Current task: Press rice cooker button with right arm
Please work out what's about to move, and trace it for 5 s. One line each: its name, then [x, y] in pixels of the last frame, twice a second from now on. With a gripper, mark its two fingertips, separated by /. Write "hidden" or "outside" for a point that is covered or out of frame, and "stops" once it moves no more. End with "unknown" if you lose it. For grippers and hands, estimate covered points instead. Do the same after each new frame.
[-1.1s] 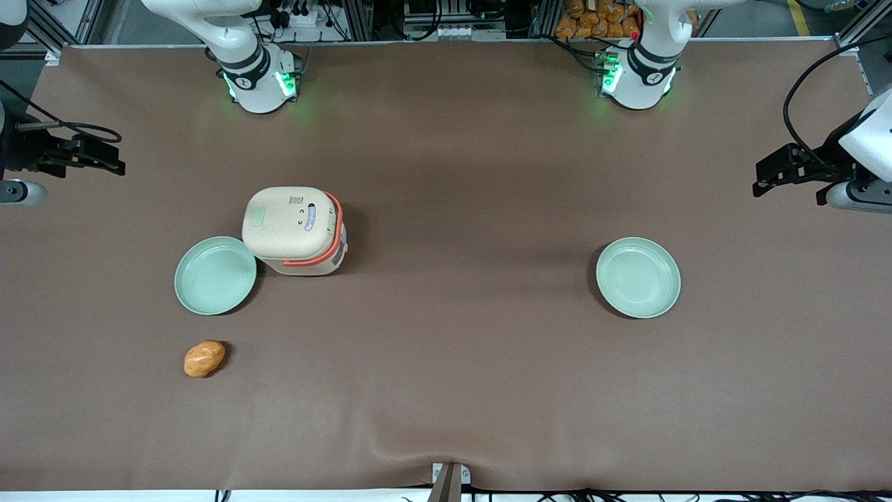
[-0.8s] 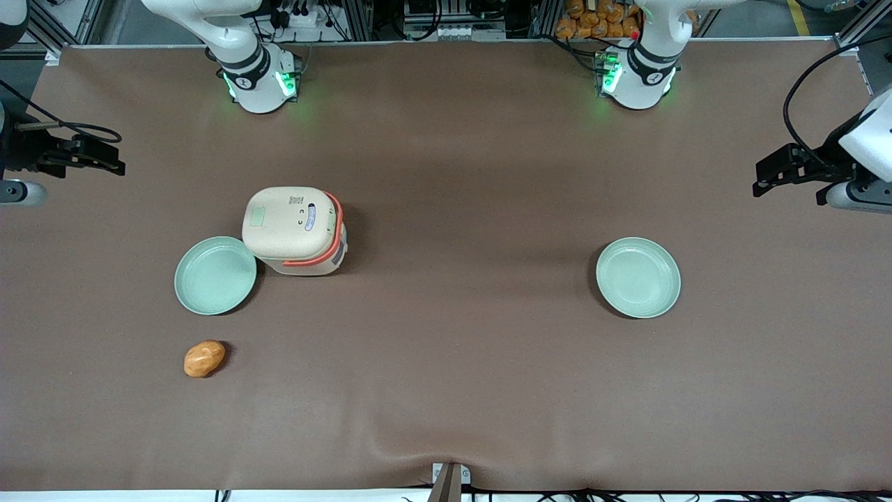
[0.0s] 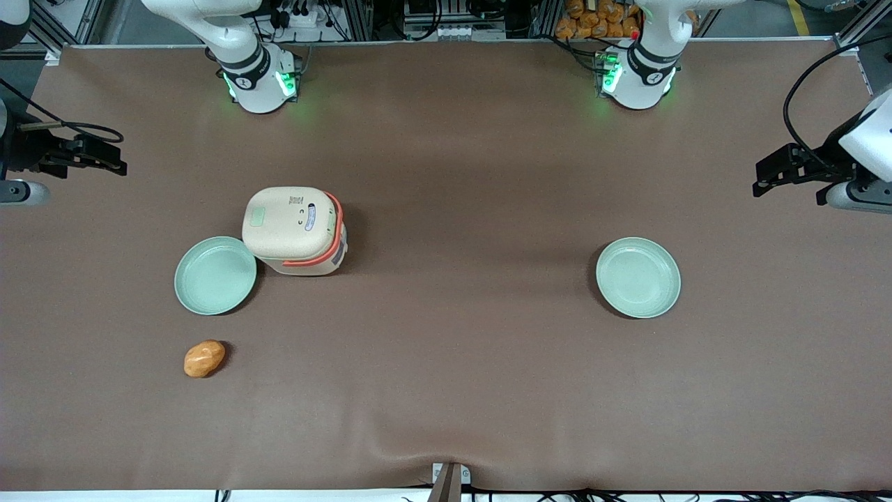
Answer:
gripper: [70, 173]/[124, 170] [84, 181]/[138, 177] [138, 205]/[182, 197] [208, 200]/[220, 198] [232, 200]/[235, 199] [250, 203]/[251, 203] [255, 209]/[256, 209] [257, 211]/[258, 211] [254, 213]/[258, 212] [209, 221]/[237, 214] [149, 209]/[197, 199]

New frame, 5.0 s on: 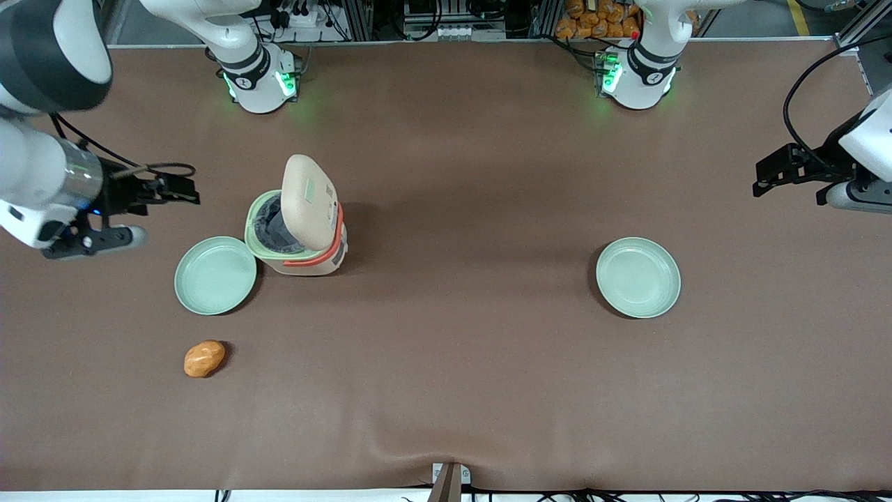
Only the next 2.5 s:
gripper: [148, 209]/[196, 199] [88, 197]/[148, 188] [49, 196]/[108, 194] [35, 188]/[93, 187] stops

